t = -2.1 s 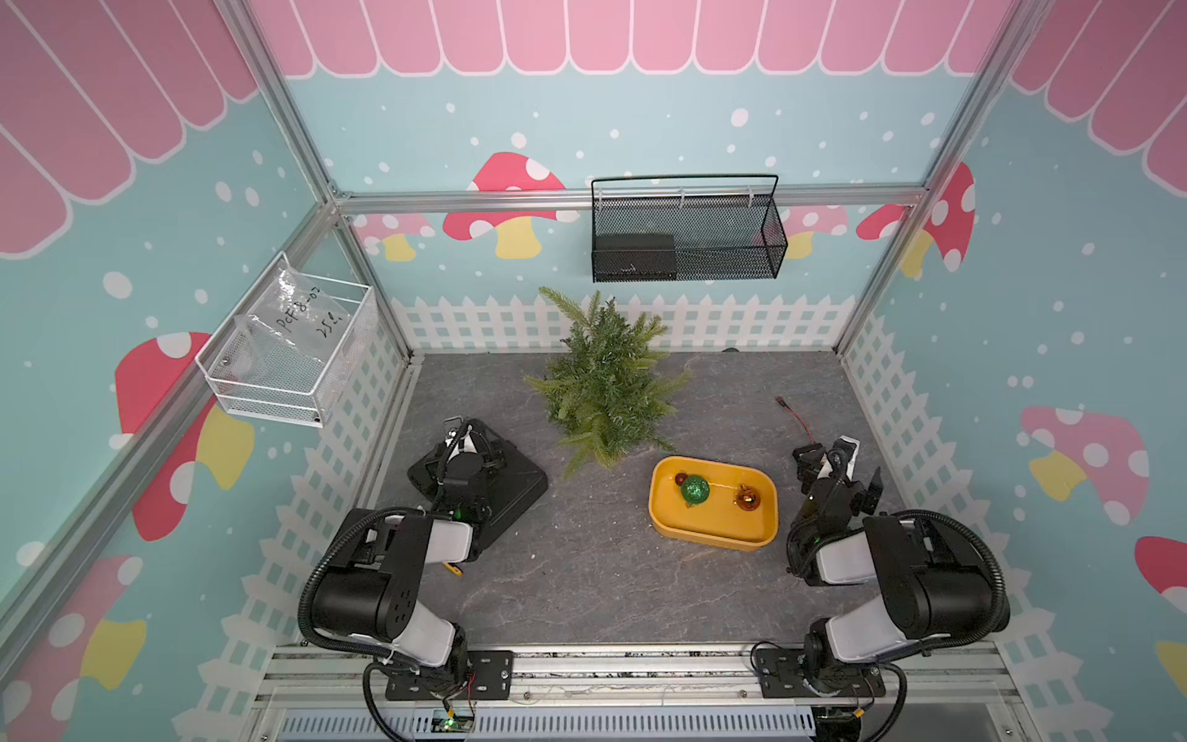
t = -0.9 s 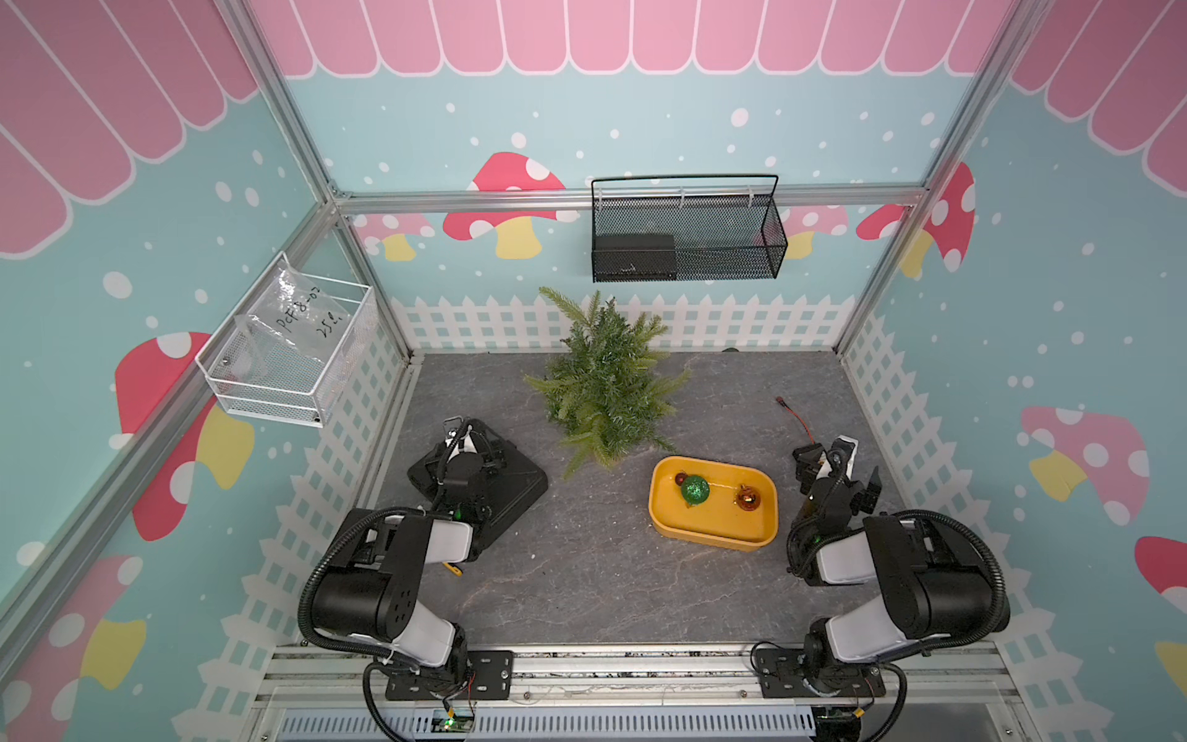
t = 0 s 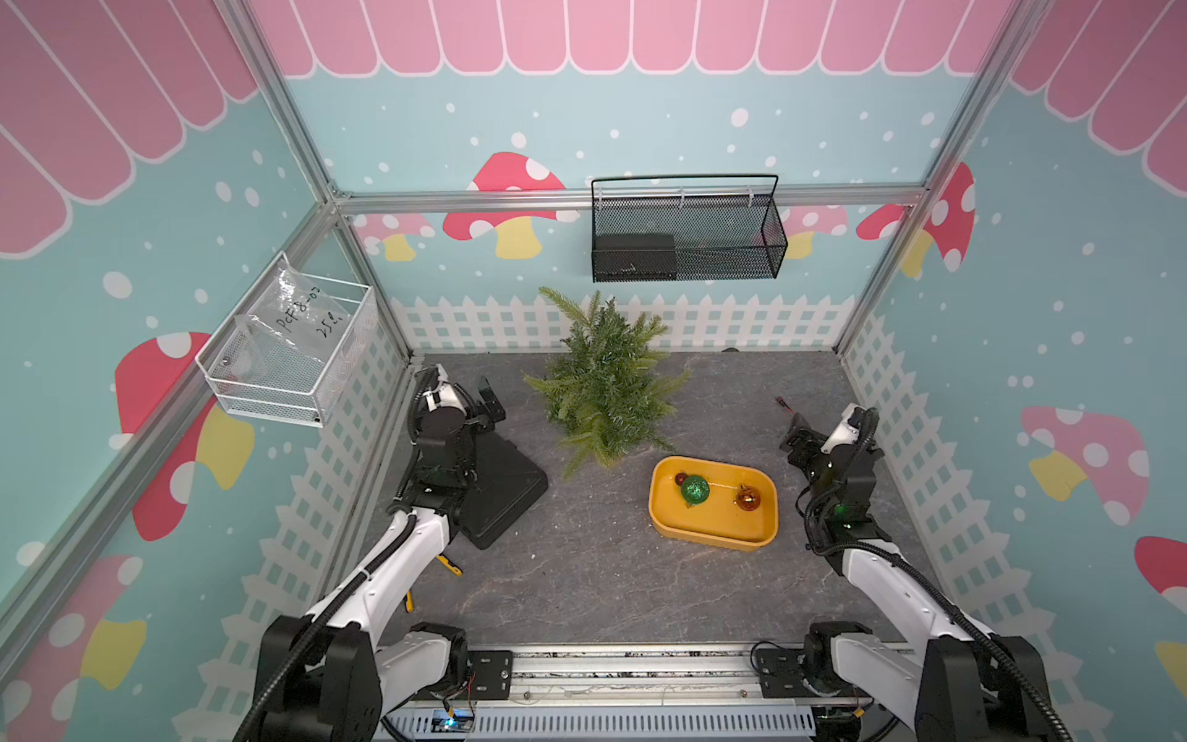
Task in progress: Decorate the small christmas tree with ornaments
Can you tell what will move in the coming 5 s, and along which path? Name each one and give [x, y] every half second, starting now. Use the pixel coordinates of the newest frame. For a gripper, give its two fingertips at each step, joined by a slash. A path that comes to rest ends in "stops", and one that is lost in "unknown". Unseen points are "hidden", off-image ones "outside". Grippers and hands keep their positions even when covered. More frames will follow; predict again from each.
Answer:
green glitter ball ornament: [695, 490] [695, 490] hidden hidden hidden hidden [689, 430] [682, 396] [673, 384] stops
robot's left gripper: [435, 396]/[484, 381] [493, 443]/[525, 431] [543, 477]/[578, 473] [543, 477]/[578, 473] [543, 476]/[578, 472] [550, 475]/[585, 471] [585, 445]/[611, 446] [617, 426]/[638, 432] [637, 422]/[658, 429] [652, 412]/[658, 415] [649, 411]/[649, 411]
robot's right gripper: [797, 414]/[842, 423] [718, 447]/[755, 441] [683, 471]/[718, 462] [673, 485]/[707, 475] [679, 488]/[708, 479] [678, 471]/[703, 462] [674, 428]/[699, 411] [663, 394]/[689, 378] [654, 386]/[679, 371] [650, 378]/[676, 364] [653, 372]/[679, 358]

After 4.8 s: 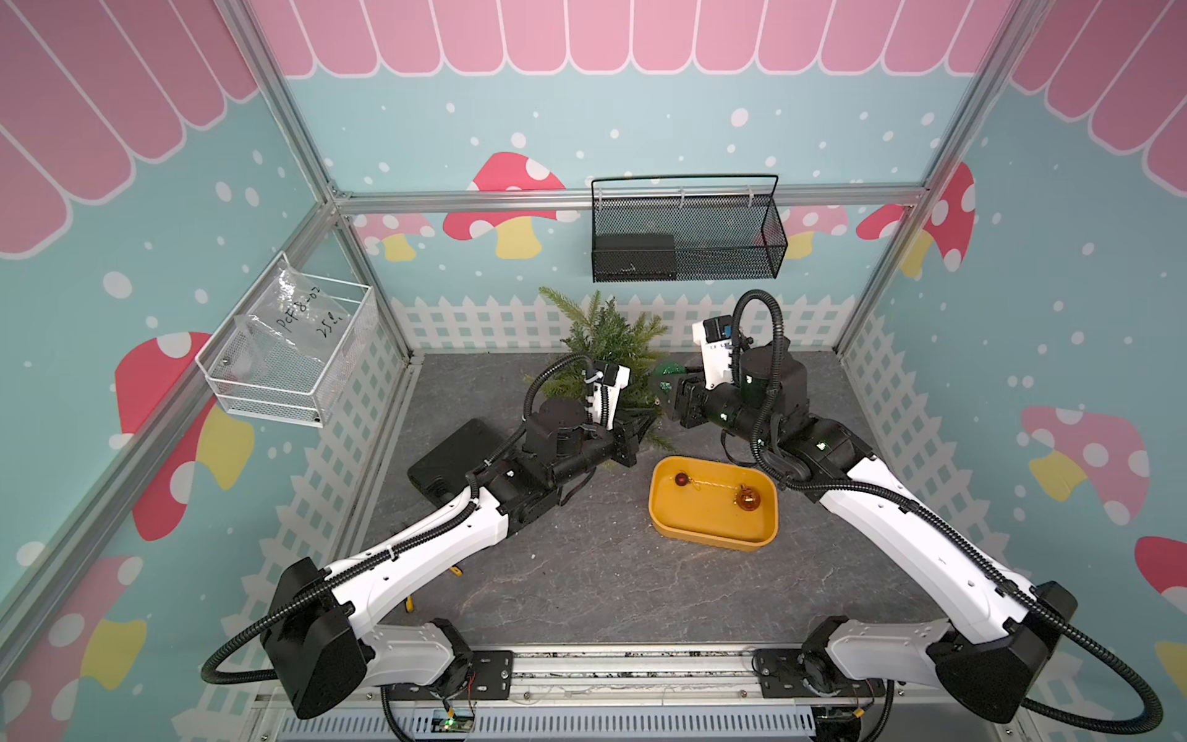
green glitter ball ornament: [670, 380] [667, 371] [670, 363] [668, 374] [673, 379] [679, 389] [665, 417] [655, 432] stops
robot's left gripper: [654, 413]/[654, 413] [645, 406]/[645, 406] [643, 400]/[643, 400] [639, 400]/[639, 400] [640, 403]/[640, 403] [639, 403]/[639, 403] [639, 403]/[639, 403] [634, 402]/[642, 404] [623, 418]/[642, 422] [621, 453]/[643, 460] [620, 460]/[641, 467]
robot's right gripper: [651, 378]/[676, 363] [650, 368]/[677, 354] [657, 360]/[684, 349] [654, 371]/[680, 360] [657, 380]/[682, 371] [663, 385]/[688, 377] [661, 391]/[692, 383] [675, 397]/[706, 389] [711, 412]/[744, 407] [734, 473]/[765, 470] [741, 497]/[771, 495]

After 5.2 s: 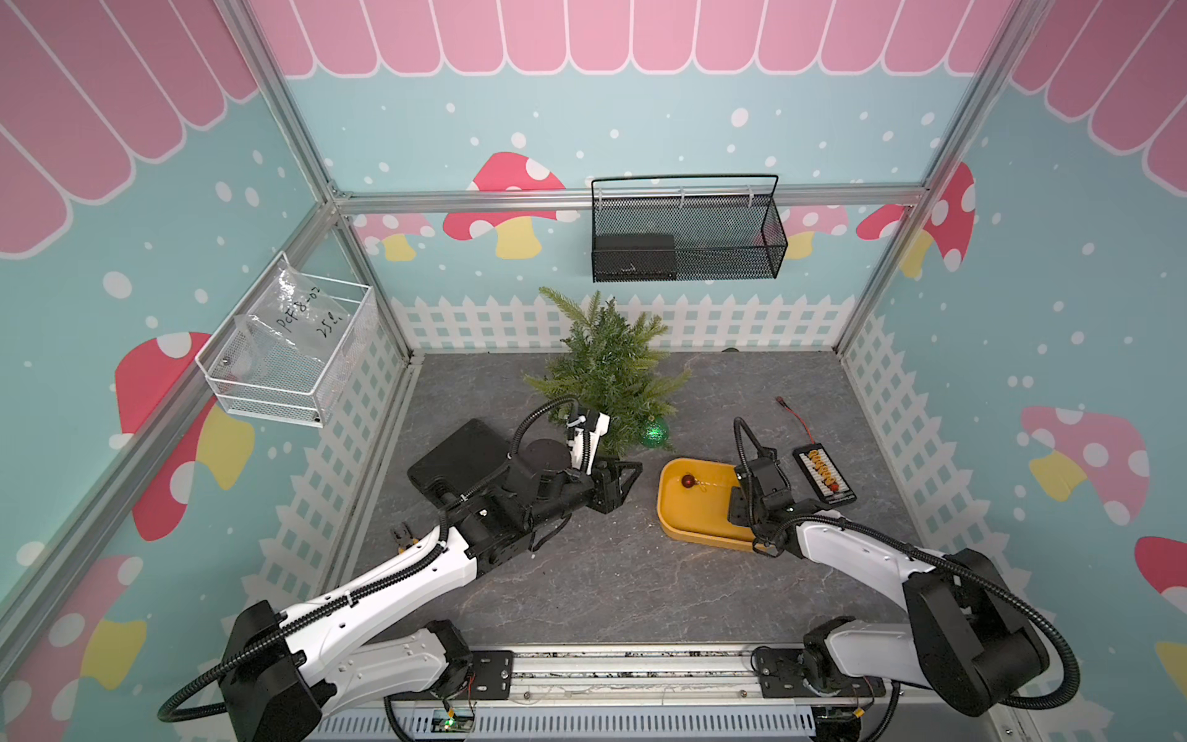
shiny copper ball ornament: hidden hidden hidden [747, 471] [731, 421] [692, 397] [688, 397] stops
robot's left gripper: [620, 460]/[641, 467] [621, 460]/[642, 466] [621, 460]/[642, 467] [620, 459]/[641, 465] [627, 440]/[645, 446] [630, 395]/[649, 401] [649, 399]/[670, 407] [663, 401]/[673, 404] [665, 405]/[665, 405] [653, 402]/[666, 407] [654, 402]/[666, 407]
robot's right gripper: [735, 498]/[763, 496] [733, 489]/[760, 487] [737, 485]/[756, 484] [738, 464]/[759, 462] [726, 419]/[747, 412] [685, 394]/[703, 383] [671, 397]/[689, 386] stops

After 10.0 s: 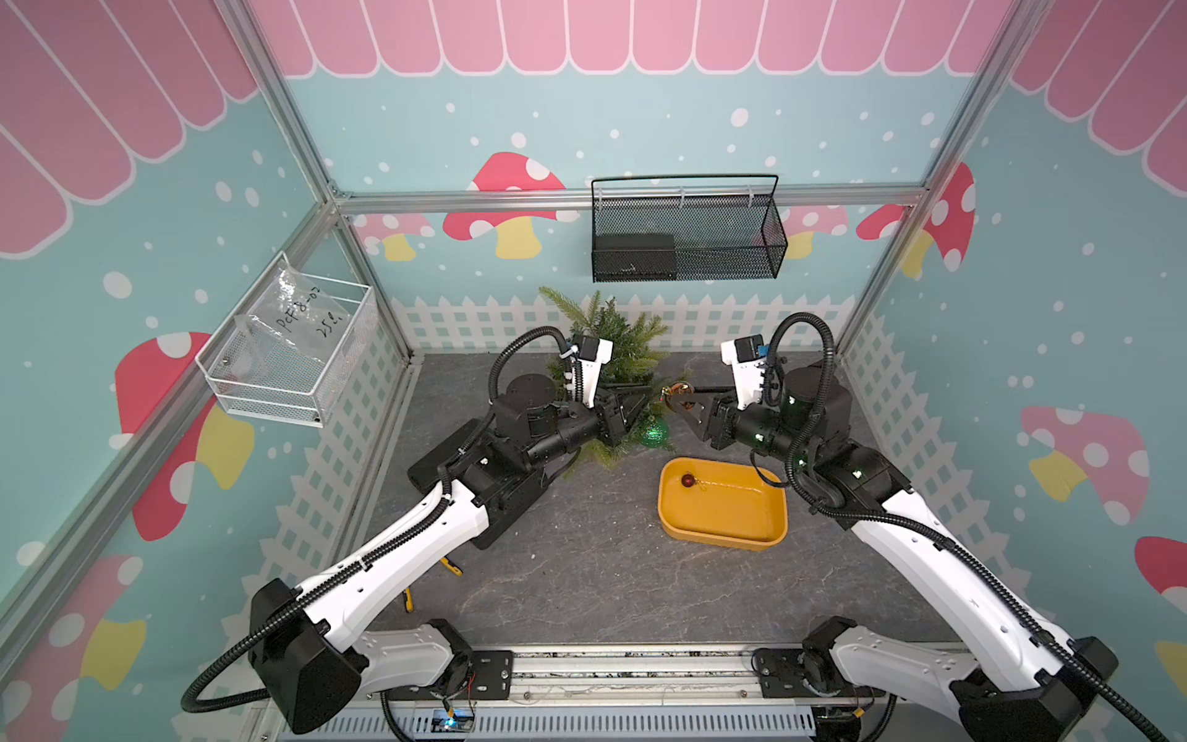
shiny copper ball ornament: [677, 395] [675, 391] [679, 391] [681, 390] [677, 390] [674, 390] [671, 382] [679, 376] [675, 387] [655, 400] [649, 390]
robot's left gripper: [642, 388]/[651, 391] [646, 388]/[666, 397] [660, 387]/[672, 393] [666, 390]/[666, 390] [655, 390]/[655, 390] [647, 387]/[647, 387] [642, 384]/[642, 384] [651, 372]/[651, 372] stops
robot's right gripper: [672, 396]/[689, 384] [667, 394]/[683, 382] [669, 393]/[685, 381] [672, 390]/[689, 378] [671, 390]/[687, 378] [668, 391]/[684, 379] [665, 382]/[682, 370] [670, 375]/[688, 365] stops

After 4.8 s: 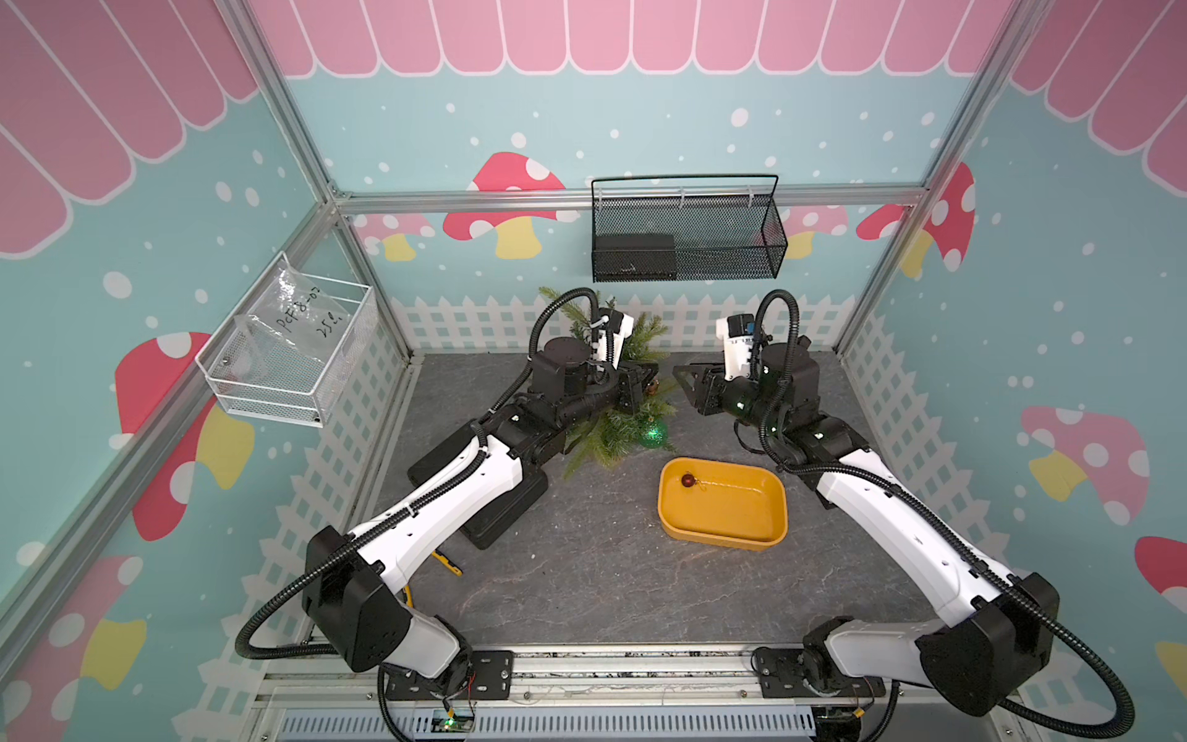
robot's left gripper: [655, 367]/[655, 367] [657, 360]/[657, 360] [659, 361]/[659, 361] [659, 366]/[659, 366] [658, 366]/[658, 366] [660, 363]/[660, 363] [661, 366]/[661, 366] [659, 366]/[659, 366] [651, 374]/[651, 374] [643, 372]/[643, 372] [613, 378]/[613, 378]
robot's right gripper: [674, 367]/[688, 360] [673, 389]/[703, 372] [674, 399]/[715, 373] [677, 399]/[722, 373] [674, 404]/[717, 376] [656, 412]/[699, 382] [653, 402]/[694, 372] [648, 391]/[681, 367] [651, 392]/[675, 373] [650, 392]/[670, 376] [630, 375]/[649, 359]

